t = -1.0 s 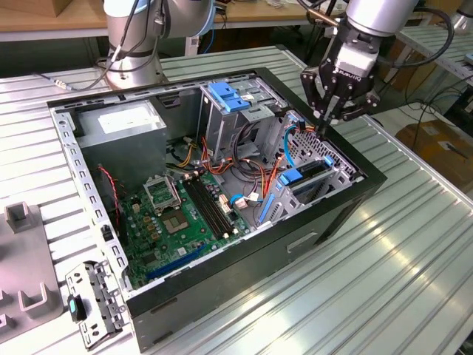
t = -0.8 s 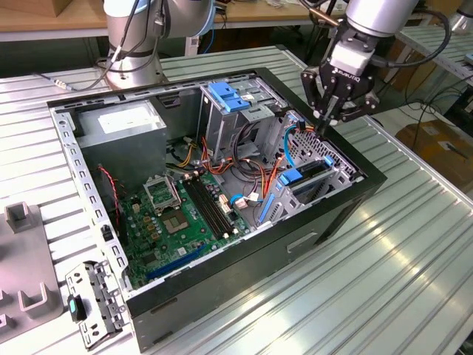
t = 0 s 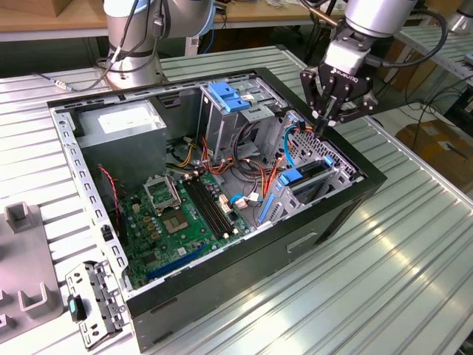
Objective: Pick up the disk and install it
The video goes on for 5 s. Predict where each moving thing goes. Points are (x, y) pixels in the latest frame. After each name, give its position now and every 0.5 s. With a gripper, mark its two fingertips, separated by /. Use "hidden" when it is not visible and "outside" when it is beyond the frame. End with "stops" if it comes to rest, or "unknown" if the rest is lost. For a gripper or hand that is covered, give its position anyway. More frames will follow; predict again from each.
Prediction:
red and orange power cable with black connector: (308, 129) (308, 129) (307, 129) (307, 129) (306, 129) (306, 130) (305, 132) (305, 134) (305, 138) stops
gripper: (318, 128)/(322, 130) (318, 129)/(321, 130) (318, 129)/(321, 131) (318, 129)/(321, 131) (318, 129)/(321, 131) (318, 129)/(321, 131) (317, 130)/(320, 132) (321, 136)/(324, 138) (318, 141)/(321, 144) stops

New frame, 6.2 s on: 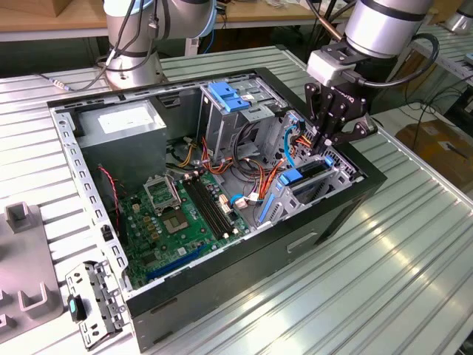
gripper: (318, 146)/(321, 148) (317, 148)/(320, 151) (318, 151)/(321, 153) (318, 153)/(320, 155) (317, 155)/(320, 157) stops

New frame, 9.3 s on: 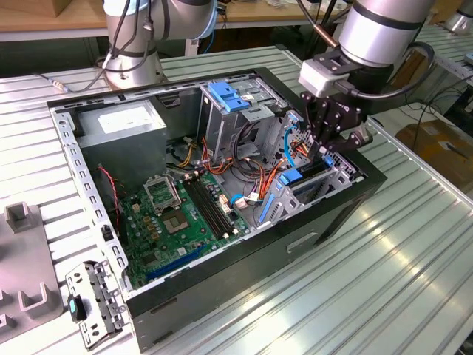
gripper: (316, 154)/(316, 154) (320, 147)/(320, 147) (326, 136)/(326, 136) (332, 126)/(332, 126) (335, 121)/(335, 121) (336, 120)/(336, 120) (334, 117)/(334, 117) (332, 113)/(332, 113) stops

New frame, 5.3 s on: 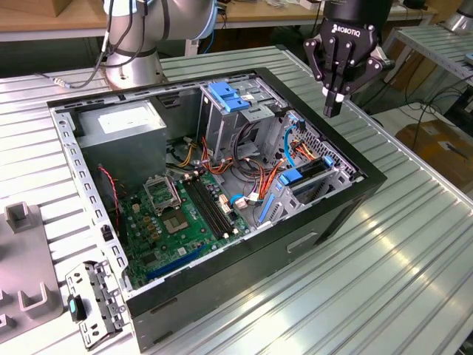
gripper: (332, 113)/(332, 113) (328, 110)/(328, 111) (323, 115)/(323, 115) (318, 117)/(318, 117) (312, 118)/(312, 118) (312, 118)/(312, 119) (310, 119)/(311, 119) (308, 117)/(308, 117) (301, 116)/(302, 116) (300, 120)/(300, 120) (301, 122)/(307, 124)

